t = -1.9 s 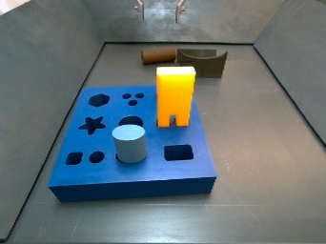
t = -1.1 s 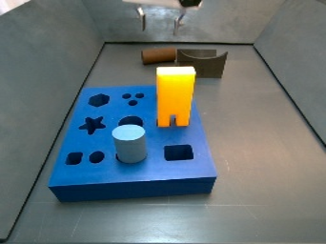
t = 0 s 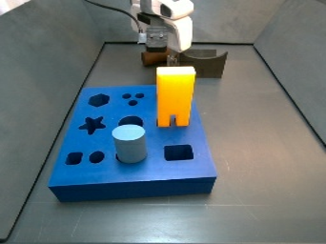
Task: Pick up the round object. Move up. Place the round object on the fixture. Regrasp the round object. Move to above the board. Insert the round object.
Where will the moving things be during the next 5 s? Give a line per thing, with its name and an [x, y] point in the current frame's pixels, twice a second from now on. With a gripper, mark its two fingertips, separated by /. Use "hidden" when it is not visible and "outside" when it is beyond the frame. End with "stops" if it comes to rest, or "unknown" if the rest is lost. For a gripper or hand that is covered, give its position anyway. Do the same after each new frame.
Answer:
brown cylinder: [159, 57] [159, 57] [159, 57] [158, 55] [157, 54] [156, 52] [157, 50] [157, 42] [157, 25] [157, 9] hidden
gripper: [170, 68]/[151, 58] [167, 65]/[151, 55] [164, 63]/[151, 52] [161, 66]/[151, 54] [153, 64]/[149, 58] [151, 62]/[147, 57] [153, 63]/[149, 58] [154, 51]/[149, 46] [154, 37]/[149, 33] [154, 20]/[149, 17] [153, 1]/outside

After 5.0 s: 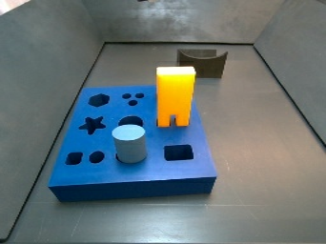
brown cylinder: hidden [167, 1] [181, 5] [195, 5] [206, 2] [207, 1] [205, 1] [205, 2] [203, 16] [202, 38] [202, 49]
gripper: [153, 1]/outside [168, 10]/[159, 7] [187, 15]/[173, 13] [204, 17]/[188, 16] [216, 7]/[200, 9] [217, 6]/[200, 8] [217, 6]/[201, 8] [216, 6]/[200, 7] [214, 20]/[198, 20] [211, 46]/[197, 46] [211, 58]/[197, 57]

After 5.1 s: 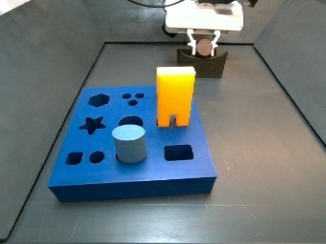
gripper: [211, 58]/[197, 57] [222, 47]/[191, 46] [227, 23]/[194, 22] [235, 2]/outside [235, 2]/outside [234, 3]/outside [233, 3]/outside [231, 3]/outside [231, 2]/outside outside outside

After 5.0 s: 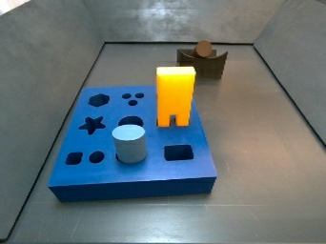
brown cylinder: [201, 52] [201, 52] [201, 52] [201, 52] [201, 52] [201, 52] hidden hidden [191, 24] hidden hidden
gripper: outside outside outside outside [219, 23]/[186, 22] [216, 42]/[186, 42] [215, 54]/[186, 55] [206, 58]/[193, 58] [198, 36]/[185, 37] [193, 7]/[179, 8] outside

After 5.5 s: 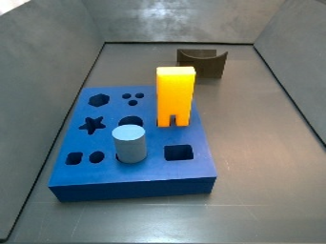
brown cylinder: hidden hidden hidden hidden hidden hidden hidden [115, 55] [120, 83] [131, 95] [129, 97]
gripper: outside outside outside outside outside outside [143, 18]/[114, 14] [126, 58]/[101, 54] [133, 90]/[110, 84] [144, 104]/[123, 96] [137, 106]/[117, 97]

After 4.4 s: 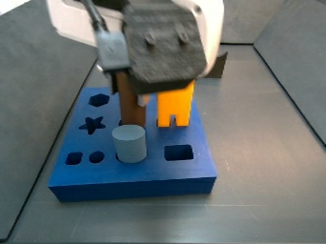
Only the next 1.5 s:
brown cylinder: [131, 95] [129, 96] [127, 98] [131, 114]
gripper: [142, 102]/[121, 94] [139, 104]/[119, 96] [138, 107]/[118, 99] [141, 122]/[124, 114]

